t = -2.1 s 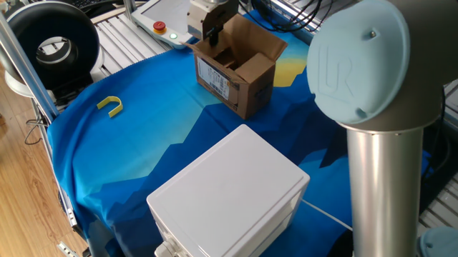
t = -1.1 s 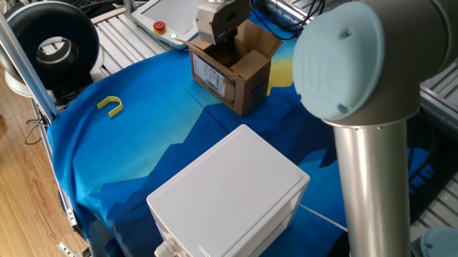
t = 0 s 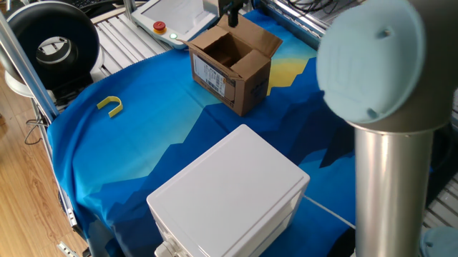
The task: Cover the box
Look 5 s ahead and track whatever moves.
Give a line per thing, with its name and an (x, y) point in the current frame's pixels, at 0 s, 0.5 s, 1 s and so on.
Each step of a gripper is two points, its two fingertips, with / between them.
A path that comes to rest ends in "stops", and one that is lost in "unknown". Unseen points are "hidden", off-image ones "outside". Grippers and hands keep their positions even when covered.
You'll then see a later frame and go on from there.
gripper: (233, 26)/(234, 24) (244, 13)/(246, 11) (254, 18)/(256, 16) (254, 21)/(255, 20) (252, 22)/(253, 20) (247, 22)/(248, 21) (243, 22)/(244, 21) (239, 23)/(241, 21) (231, 30)/(233, 28) (224, 35)/(225, 34) (221, 40)/(223, 39)

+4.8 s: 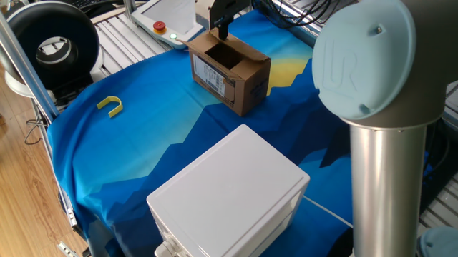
gripper: (222, 38)/(224, 36) (221, 41)/(223, 40) (221, 44)/(223, 43) (221, 45)/(223, 44) (220, 46)/(222, 44) (220, 46)/(221, 45) (219, 46)/(221, 44) (219, 41)/(220, 40) (218, 37)/(220, 36) (208, 38)/(210, 37) (185, 58)/(187, 57)

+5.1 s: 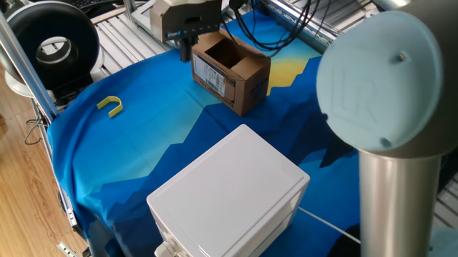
gripper: (184, 62)/(187, 61) (188, 65)/(191, 64) (200, 63)/(202, 62) (207, 55)/(209, 54) (215, 48)/(217, 47) (226, 47)/(228, 45) (224, 54)/(226, 53) (221, 59)/(222, 58) (222, 57)/(223, 55) (223, 53)/(225, 51) (225, 44)/(226, 43)

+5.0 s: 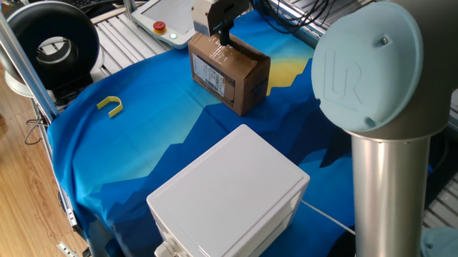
gripper: (225, 45)/(226, 43) (228, 36)/(230, 35) (226, 32)/(228, 31) (220, 36)/(231, 28) (222, 39)/(232, 32) (225, 40)/(230, 37) (220, 45)/(230, 38) (221, 46)/(231, 39) (220, 49)/(230, 41) (223, 49)/(228, 46) (224, 50)/(226, 49)

